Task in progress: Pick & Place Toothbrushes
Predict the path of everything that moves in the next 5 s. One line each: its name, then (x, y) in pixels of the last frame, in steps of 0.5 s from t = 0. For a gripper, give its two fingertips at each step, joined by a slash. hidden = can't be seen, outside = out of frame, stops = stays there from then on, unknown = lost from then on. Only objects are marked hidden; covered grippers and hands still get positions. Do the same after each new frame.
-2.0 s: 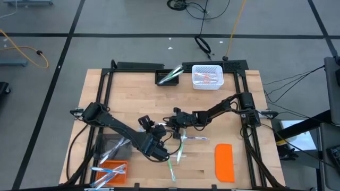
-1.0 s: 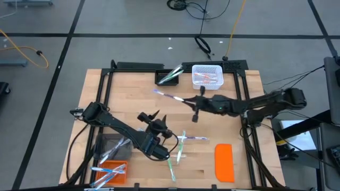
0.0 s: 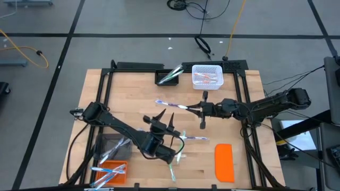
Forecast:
purple toothbrush: (172, 105) (172, 107) (175, 107) (183, 102) (191, 99) (195, 109) (201, 110) (200, 110) (197, 110) (186, 110) (158, 115)
robot's left gripper: (166, 108)/(174, 112) (169, 108)/(176, 112) (171, 106)/(174, 108) (180, 103)/(183, 106) (184, 107)/(186, 110) (195, 107)/(197, 110) (198, 111)/(200, 118) (198, 102)/(201, 111) (201, 110)/(201, 111) (192, 109)/(192, 109) (159, 118)/(159, 118)
robot's right gripper: (186, 108)/(186, 108) (186, 109)/(186, 108) (186, 110)/(186, 109) (187, 107)/(187, 107) (195, 104)/(195, 103) (196, 109)/(196, 108) (196, 108)/(196, 108) (195, 110)/(195, 109) (194, 111)/(194, 110) (192, 112)/(192, 106) (191, 111)/(192, 104)

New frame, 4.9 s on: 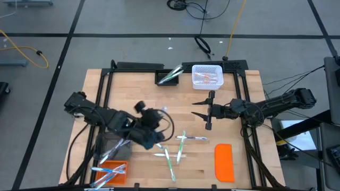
purple toothbrush: (162, 113) (142, 122) (124, 137) (106, 151) (108, 153) (110, 153) (111, 152) (115, 150) (123, 145) stops
gray plastic bin: (114, 146) (114, 146) (114, 146) (114, 146) (114, 146) (114, 146) (114, 146) (117, 145) (123, 141) stops
robot's left gripper: (165, 115)/(165, 116) (143, 130)/(143, 130) (123, 143)/(123, 143) (107, 148)/(108, 148) (111, 151)/(111, 151) (108, 149)/(110, 152) (109, 145)/(113, 149) (121, 135)/(124, 139) (136, 130)/(138, 134) (132, 132)/(135, 136) (131, 127)/(134, 131)
robot's right gripper: (191, 111)/(192, 104) (191, 111)/(192, 104) (191, 111)/(192, 104) (191, 112)/(192, 104) (191, 112)/(192, 105) (191, 112)/(192, 105) (193, 117)/(193, 111) (196, 133)/(196, 127) (199, 141)/(198, 135) (199, 142)/(198, 137) (198, 139)/(198, 138)

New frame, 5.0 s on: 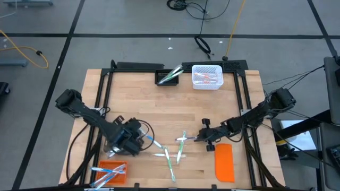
purple toothbrush: (192, 138) (189, 127) (188, 119) (188, 112) (187, 111) (187, 112) (186, 112) (183, 114) (168, 120) (145, 132) (127, 141)
robot's left gripper: (131, 127)/(134, 131) (141, 115)/(145, 119) (150, 110)/(154, 114) (165, 111)/(168, 116) (180, 108)/(182, 114) (188, 109)/(189, 115) (188, 112)/(188, 113) (187, 114)/(187, 114) (170, 116)/(170, 116) (155, 122)/(155, 122) (143, 130)/(143, 130)
robot's right gripper: (198, 139)/(198, 138) (196, 130)/(196, 130) (193, 115)/(193, 115) (193, 113)/(193, 113) (193, 113)/(193, 113) (191, 113)/(191, 113) (191, 114)/(191, 113) (191, 116)/(191, 112) stops

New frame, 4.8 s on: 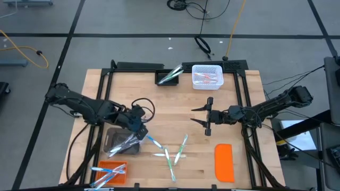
purple toothbrush: (131, 139) (121, 143) (113, 145) (115, 146) (117, 147) (118, 147) (120, 147) (121, 146) stops
robot's left gripper: (147, 126)/(147, 126) (125, 131)/(126, 131) (117, 136)/(117, 136) (118, 142)/(118, 142) (122, 142)/(122, 143) (124, 143)/(125, 144) (122, 140)/(126, 144) (123, 139)/(127, 145) (141, 131)/(144, 137) (151, 125)/(154, 132) (154, 124)/(156, 131)
robot's right gripper: (190, 118)/(191, 110) (190, 118)/(191, 111) (190, 118)/(191, 111) (190, 118)/(191, 111) (190, 118)/(191, 111) (190, 118)/(191, 111) (190, 118)/(191, 111) (190, 119)/(191, 112) (192, 136)/(190, 129) (187, 142)/(185, 137) (186, 145)/(183, 140)

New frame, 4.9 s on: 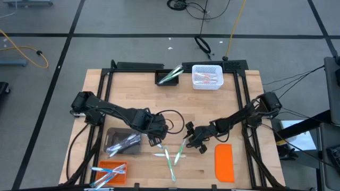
green toothbrush: (181, 150) (181, 150) (180, 142) (180, 131) (177, 128) (175, 125) (174, 121) (174, 105) (172, 85) (173, 75) (171, 66)
green toothbrush: (170, 164) (170, 164) (167, 159) stops
robot's left gripper: (153, 124)/(156, 131) (156, 124)/(158, 131) (156, 123)/(159, 129) (166, 124)/(168, 131) (170, 125)/(173, 132) (170, 127)/(172, 131) (170, 125)/(170, 126) (164, 108)/(165, 109) (164, 91)/(165, 91) (167, 80)/(168, 80) (166, 71)/(167, 72)
robot's right gripper: (186, 145)/(183, 139) (186, 143)/(184, 140) (185, 139)/(185, 139) (185, 129)/(184, 129) (183, 126)/(183, 126) (181, 125)/(181, 125) (181, 126)/(181, 125) (182, 125)/(181, 121) (184, 130)/(184, 125) stops

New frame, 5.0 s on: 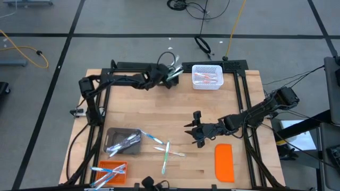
green toothbrush: (171, 66) (171, 68) (171, 71) stops
robot's left gripper: (166, 71)/(167, 72) (167, 70)/(168, 71) (166, 74)/(169, 78) (165, 71)/(169, 75) (169, 94)/(171, 99) (167, 114)/(168, 119) (167, 118)/(169, 123) (166, 129)/(167, 135) (161, 147)/(161, 153) (159, 145)/(160, 150) (159, 146)/(159, 147)
robot's right gripper: (185, 131)/(184, 127) (185, 131)/(184, 127) (185, 131)/(184, 127) (185, 130)/(184, 126) (185, 131)/(184, 127) (184, 140)/(183, 136) (181, 150)/(180, 146) (181, 153)/(180, 149) (180, 149)/(179, 145) stops

